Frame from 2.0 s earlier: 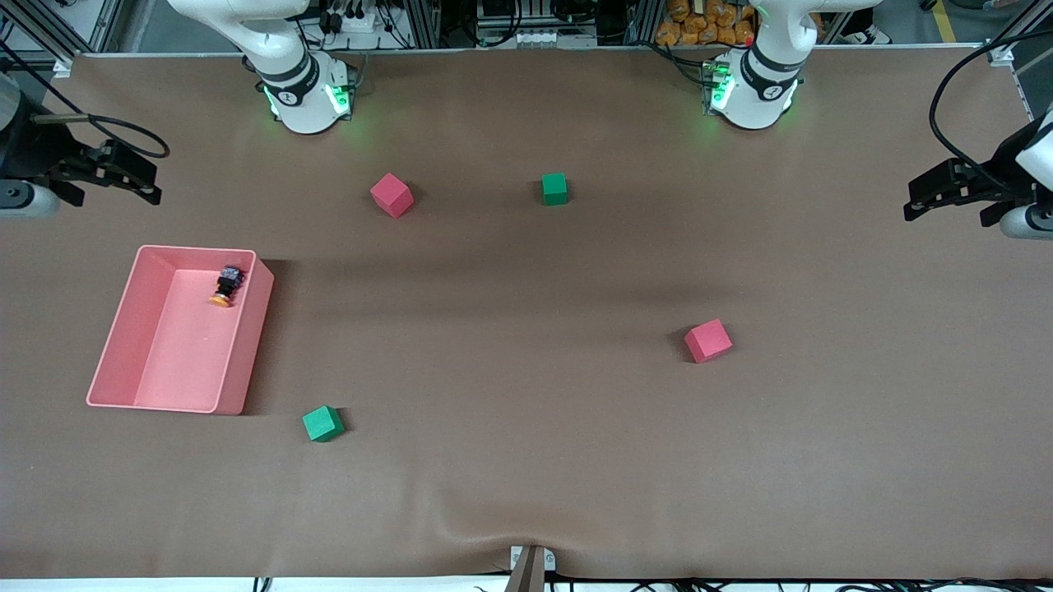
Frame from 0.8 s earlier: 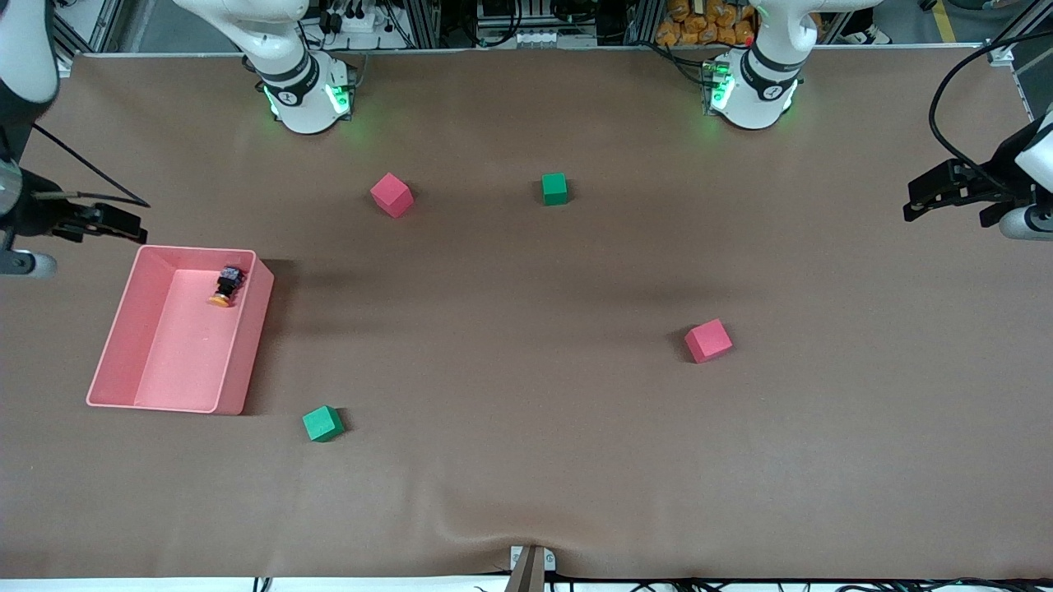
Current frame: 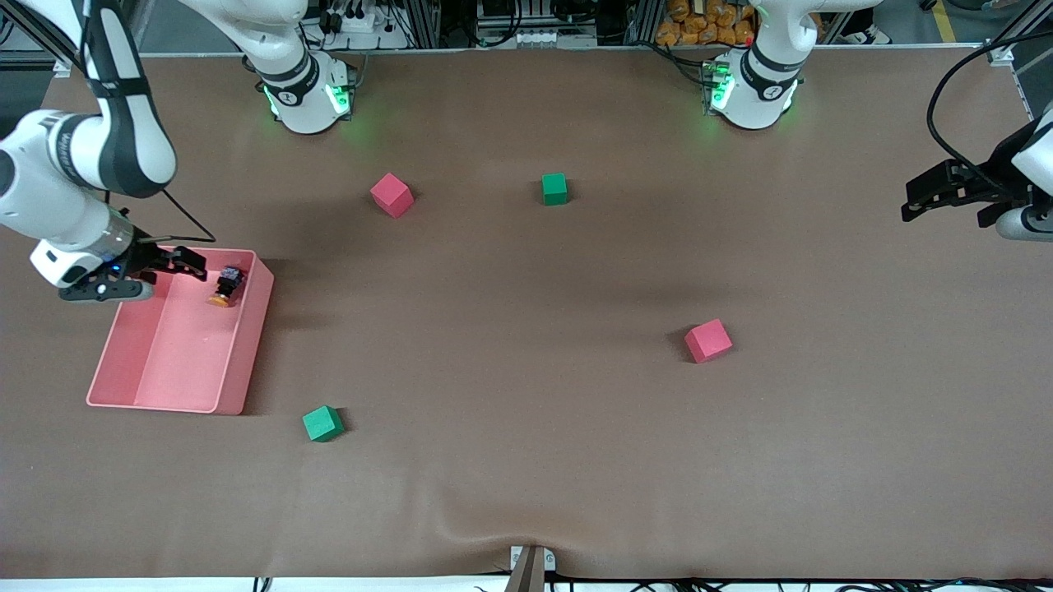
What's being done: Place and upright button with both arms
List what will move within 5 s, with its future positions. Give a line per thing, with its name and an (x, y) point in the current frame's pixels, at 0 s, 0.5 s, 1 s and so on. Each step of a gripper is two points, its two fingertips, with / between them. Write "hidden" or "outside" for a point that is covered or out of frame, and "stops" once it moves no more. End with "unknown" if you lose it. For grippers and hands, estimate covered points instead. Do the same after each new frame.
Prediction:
black push button with orange cap: (227, 285) (227, 285) (227, 285) (227, 285) (220, 286) (215, 287) (211, 288) (198, 299) (182, 320) (273, 335) (361, 337)
robot's right gripper: (156, 279)/(202, 276) (183, 293)/(225, 289) (195, 288)/(235, 285) (196, 286)/(235, 284) (192, 285)/(231, 282) (193, 283)/(223, 281) (201, 283)/(218, 282) (183, 295)/(201, 292) (160, 324)/(180, 314) (256, 347)/(273, 329) (341, 349)/(357, 330)

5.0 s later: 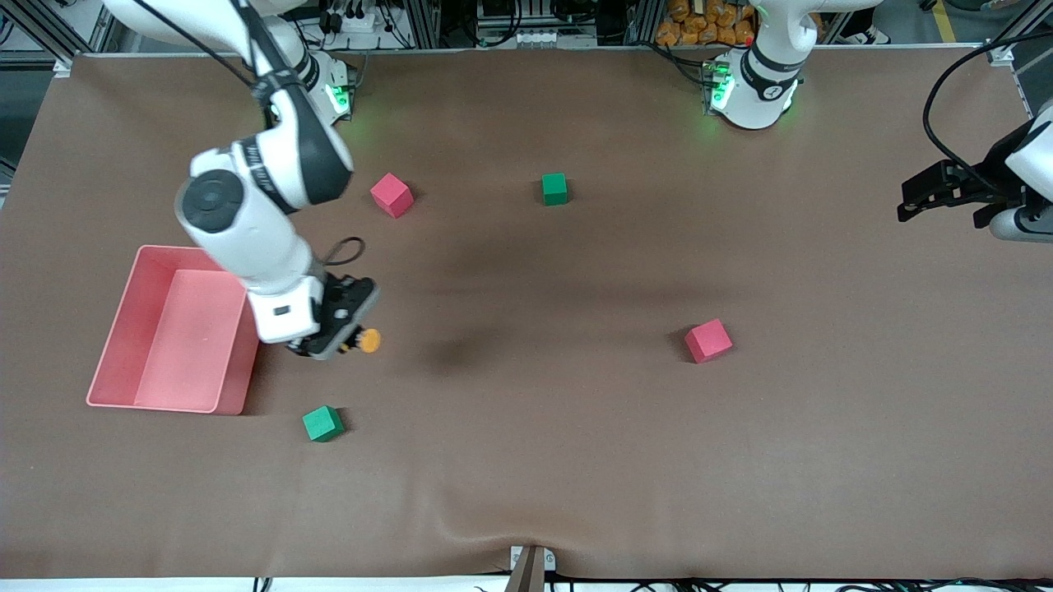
black push button with orange cap: (359, 337) (471, 336) (514, 336) (543, 335) (561, 329) stops
robot's left gripper: (902, 216)/(972, 221) (902, 216)/(972, 221) (902, 216)/(972, 221) (901, 216)/(971, 221) (896, 217)/(966, 222) (877, 217)/(947, 224) (866, 223)/(935, 231) (808, 239)/(871, 249) (738, 276)/(797, 283) (661, 302)/(715, 307) (627, 317)/(676, 318)
robot's right gripper: (338, 349)/(354, 330) (454, 343)/(471, 328) (494, 336)/(515, 330) (531, 332)/(551, 331) (554, 320)/(573, 321) (550, 313)/(580, 316) (534, 314)/(578, 319) (466, 317)/(513, 325) (384, 300)/(432, 303) (327, 288)/(375, 287) (251, 271)/(300, 265)

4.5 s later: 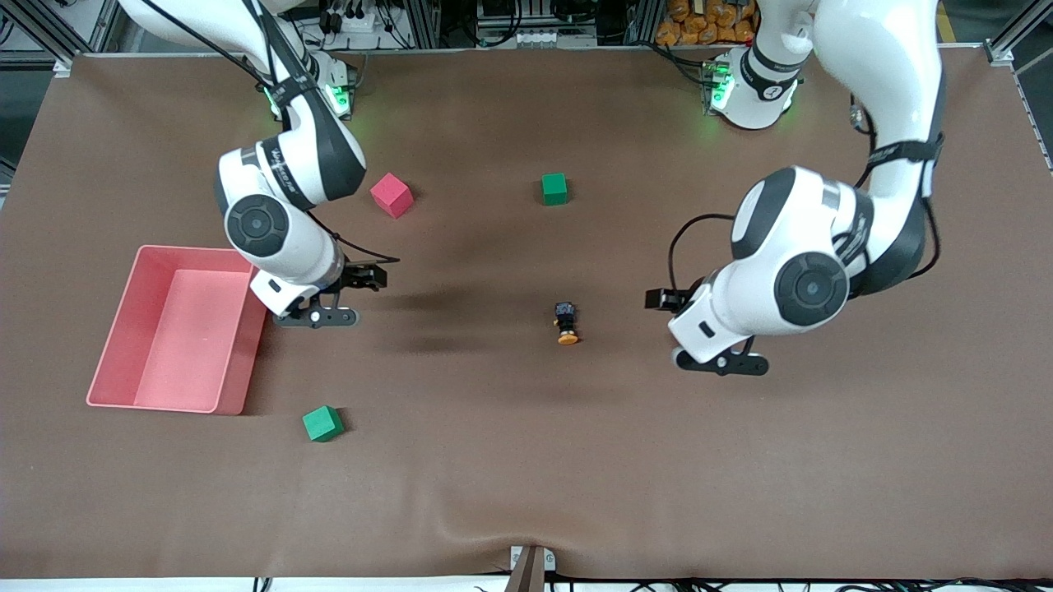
robot's left gripper: (657, 304)/(710, 308) (624, 318)/(673, 318) (573, 314)/(619, 312) (546, 318)/(588, 312) (544, 317)/(586, 311) (547, 317)/(586, 311) (554, 316)/(579, 312) (555, 318)/(573, 315) (544, 319)/(563, 315) (530, 309)/(550, 302) (524, 310)/(543, 300)
robot's right gripper: (325, 286)/(373, 285) (246, 269)/(294, 262) (215, 246)/(265, 238) (169, 242)/(226, 227) (71, 213)/(142, 198) (45, 198)/(117, 189) (27, 190)/(94, 190) (22, 193)/(90, 194) (35, 194)/(103, 194) stops

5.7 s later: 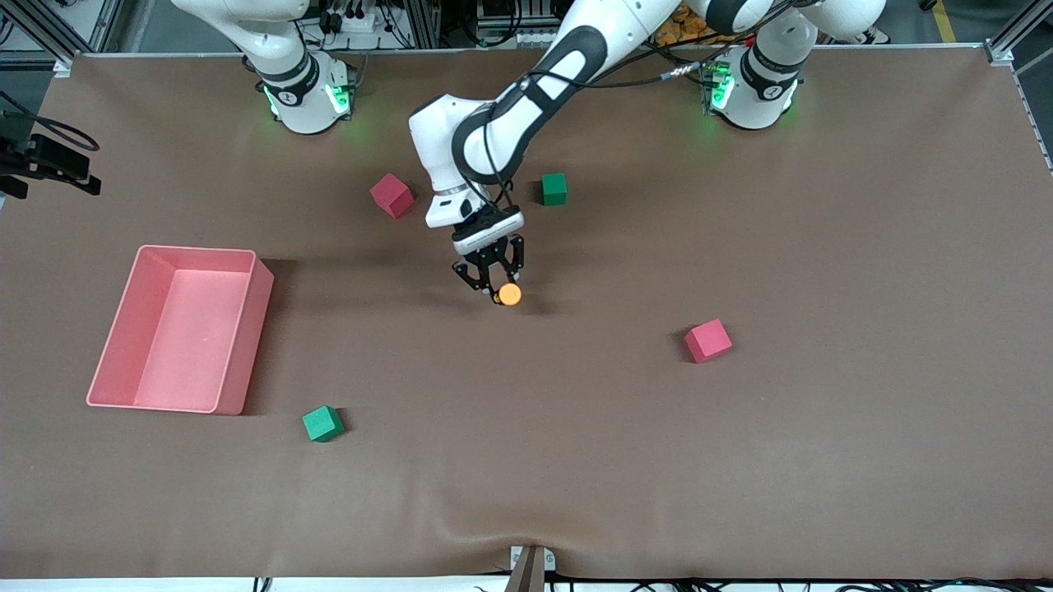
robot's left gripper: (497, 301)/(514, 292) (494, 299)/(512, 291) (501, 302)/(517, 294) (503, 294)/(520, 286) (507, 297)/(523, 289) (506, 297)/(524, 289) (506, 297)/(524, 289) (503, 294)/(521, 286) (494, 291)/(522, 279) (480, 267)/(517, 250) (478, 266)/(519, 246)

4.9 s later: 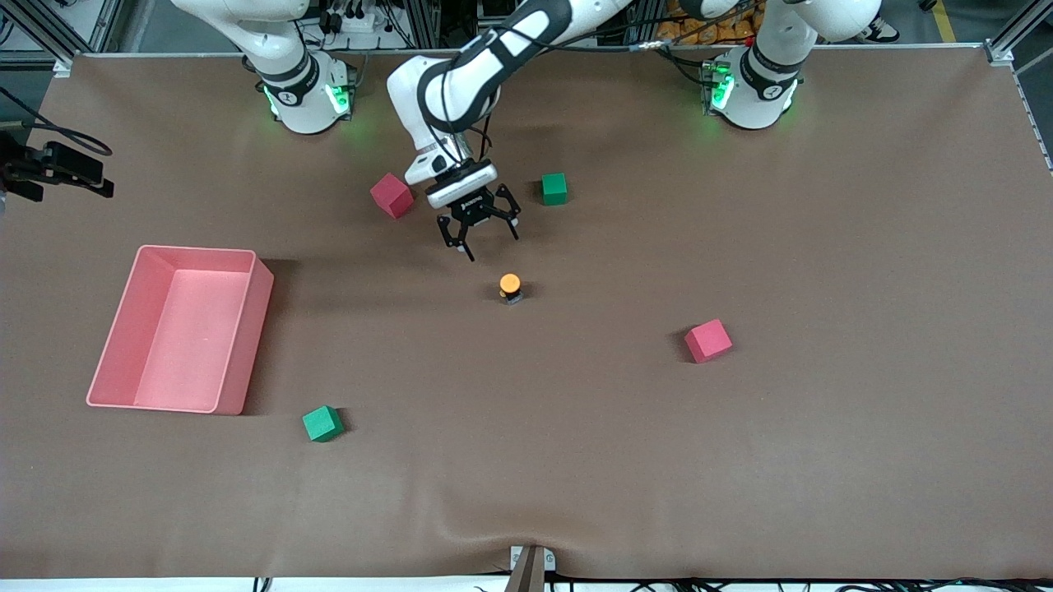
robot's left gripper: (475, 260)/(515, 240) (496, 288)/(540, 269) (554, 307)/(607, 288) (669, 353)/(723, 332) (732, 353)/(786, 332) (771, 353)/(826, 332) (841, 319)/(901, 301) (914, 259)/(980, 249) (929, 253)/(998, 244) (936, 218)/(1007, 209) (931, 215)/(1003, 211)
robot's right gripper: (45, 195)/(110, 191) (47, 195)/(112, 191) (49, 197)/(113, 193) (59, 200)/(123, 196) (64, 202)/(127, 196) stops

